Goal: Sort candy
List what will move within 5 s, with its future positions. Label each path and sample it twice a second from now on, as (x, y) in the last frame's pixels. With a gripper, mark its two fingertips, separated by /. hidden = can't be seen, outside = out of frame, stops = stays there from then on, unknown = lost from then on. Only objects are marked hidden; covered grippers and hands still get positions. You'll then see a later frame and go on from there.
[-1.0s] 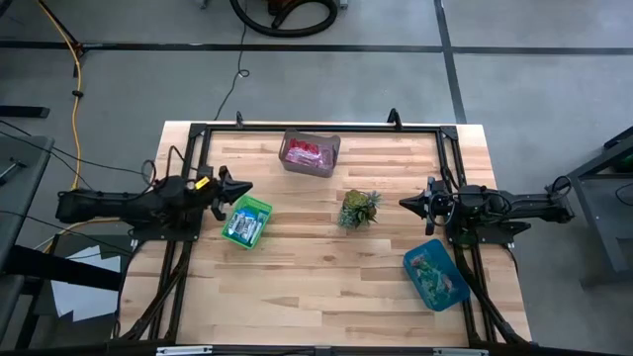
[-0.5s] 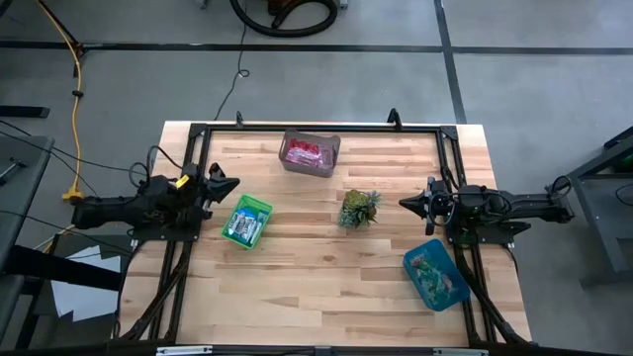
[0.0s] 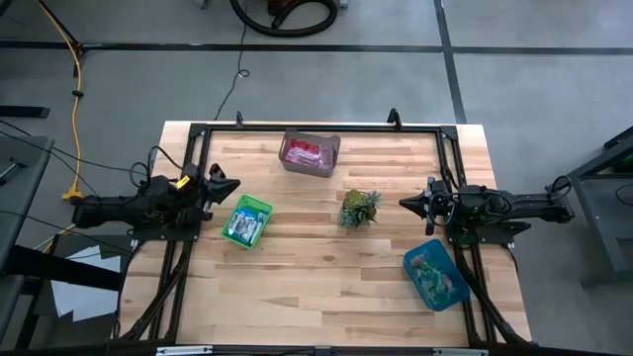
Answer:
robot's left gripper: (240, 183)/(240, 183) (249, 195)/(249, 195) stops

